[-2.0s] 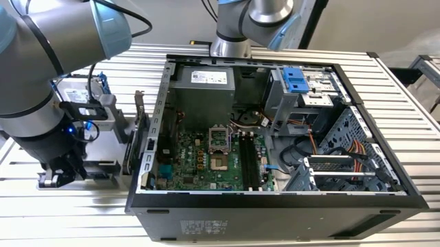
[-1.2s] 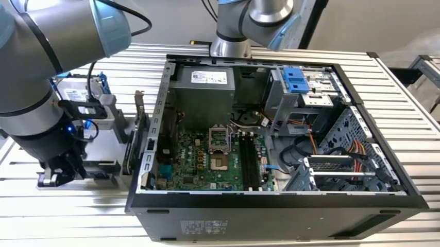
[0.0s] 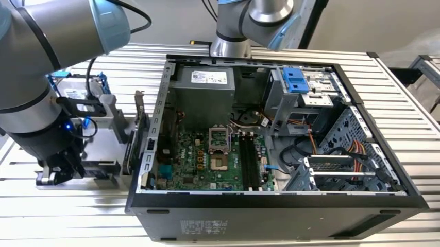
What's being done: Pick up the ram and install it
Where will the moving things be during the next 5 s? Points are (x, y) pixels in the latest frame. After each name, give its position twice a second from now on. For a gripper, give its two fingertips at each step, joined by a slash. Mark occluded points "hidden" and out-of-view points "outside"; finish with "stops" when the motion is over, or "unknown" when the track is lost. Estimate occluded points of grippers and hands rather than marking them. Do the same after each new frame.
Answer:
gripper: (78, 175)/(78, 175) (77, 174)/(77, 174) (77, 174)/(77, 174) (77, 174)/(77, 174) (76, 173)/(76, 173) (76, 173)/(76, 173) (75, 172)/(75, 172) (75, 171)/(75, 171) stops

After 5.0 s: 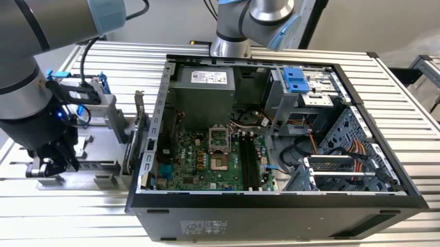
RAM stick: (69, 167) (69, 166) (68, 165) (67, 164) (66, 163) (66, 163) (65, 162) stops
gripper: (72, 168)/(72, 168) (72, 167)/(72, 167) (71, 167)/(71, 167) (70, 166)/(70, 166) (70, 165)/(70, 165) (69, 164)/(69, 164) stops

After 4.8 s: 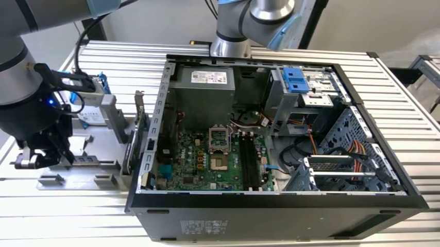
RAM stick: (63, 161) (62, 160) (62, 158) (61, 158) (60, 157) (60, 156) (59, 156) (59, 155) (58, 154) stops
gripper: (67, 161)/(67, 161) (66, 160)/(66, 160) (65, 159)/(65, 159) (65, 159)/(65, 159) (64, 158)/(64, 158) (64, 157)/(64, 157) (63, 157)/(63, 157) (62, 156)/(62, 156) (61, 154)/(61, 154) stops

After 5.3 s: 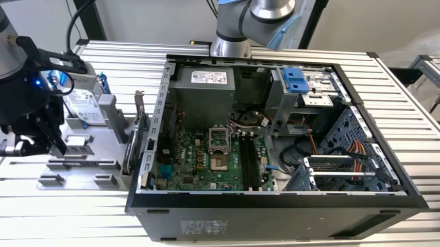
RAM stick: (56, 150) (55, 150) (54, 149) (54, 148) (53, 147) (52, 147) (52, 145) stops
gripper: (59, 151)/(59, 151) (58, 150)/(58, 150) (57, 150)/(57, 150) (57, 149)/(57, 149) (56, 148)/(56, 148) (55, 147)/(55, 147) (55, 146)/(55, 146) stops

